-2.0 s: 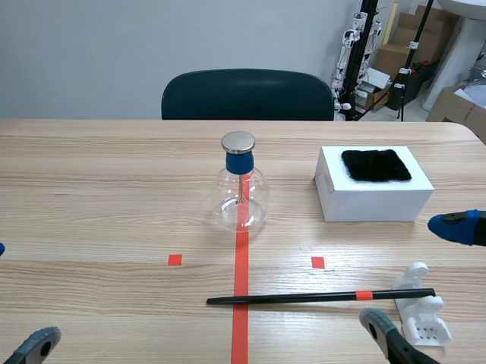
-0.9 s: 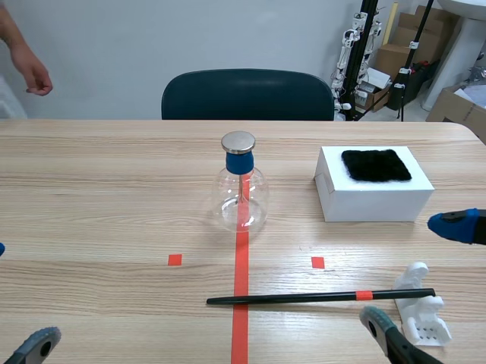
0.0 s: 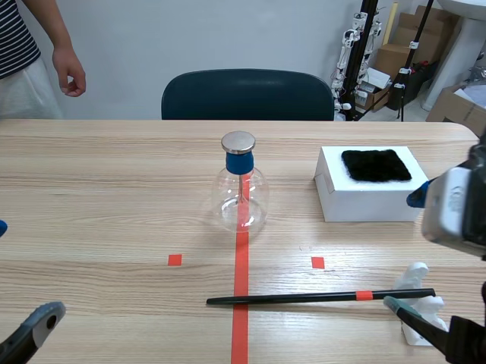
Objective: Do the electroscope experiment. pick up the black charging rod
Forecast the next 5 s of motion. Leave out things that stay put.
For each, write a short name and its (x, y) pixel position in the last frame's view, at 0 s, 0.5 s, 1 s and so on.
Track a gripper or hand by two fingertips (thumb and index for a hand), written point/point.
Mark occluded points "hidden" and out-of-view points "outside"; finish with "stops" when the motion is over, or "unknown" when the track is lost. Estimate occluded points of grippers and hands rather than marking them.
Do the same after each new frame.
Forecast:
human hand: (64, 89)/(65, 93) (59, 90)/(62, 94) (5, 96)/(8, 100) outside outside outside (8, 102)/(12, 105) (31, 102)/(35, 105) (54, 102)/(57, 106) (66, 102)/(69, 106) (65, 103)/(68, 106)
robot's left gripper: (3, 233)/(55, 302) (16, 217)/(70, 268) (40, 200)/(88, 247) (74, 212)/(115, 261) (67, 213)/(107, 258) (58, 223)/(97, 270) (59, 226)/(99, 272) (58, 225)/(98, 272) (63, 228)/(101, 278) stops
robot's right gripper: (390, 295)/(412, 205) (389, 305)/(382, 216) (388, 324)/(371, 245) (382, 329)/(366, 258) (366, 321)/(354, 253) (360, 326)/(349, 257) (372, 341)/(354, 269) (368, 339)/(348, 267) (371, 342)/(353, 271) (370, 343)/(352, 272) (370, 333)/(356, 279)

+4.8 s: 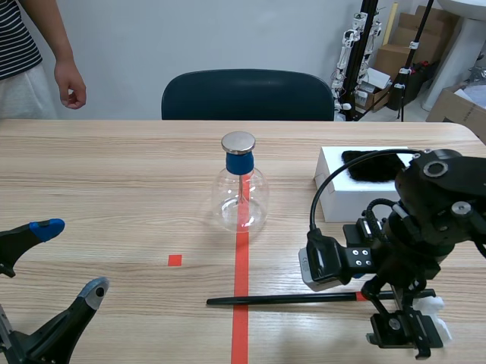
black rod with red band: (321, 297) (321, 297) (321, 304) (321, 303) (323, 302) (323, 291) (325, 259) (331, 233) (347, 209) (367, 183) (369, 210)
human hand: (65, 102)/(68, 106) (65, 103)/(68, 106) (68, 102)/(71, 105) (67, 102)/(70, 105) (61, 104)/(65, 108) (48, 108)/(52, 112) (15, 113)/(19, 116) outside outside outside outside
robot's right gripper: (369, 334)/(355, 278) (368, 326)/(357, 285) (365, 313)/(360, 296) (365, 305)/(363, 296) (363, 302)/(361, 294) (368, 295)/(365, 287) (370, 261)/(368, 253) (372, 229)/(370, 221) (396, 209)/(396, 200) (432, 184)/(434, 173) (444, 198)/(447, 185)

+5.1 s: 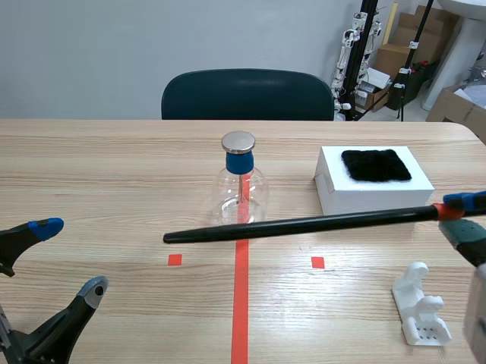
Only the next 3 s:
black rod with red band: (369, 218) (374, 186) (374, 191) (374, 186) stops
robot's right gripper: (444, 211)/(447, 198) (452, 180)/(456, 166) (450, 190)/(454, 177) stops

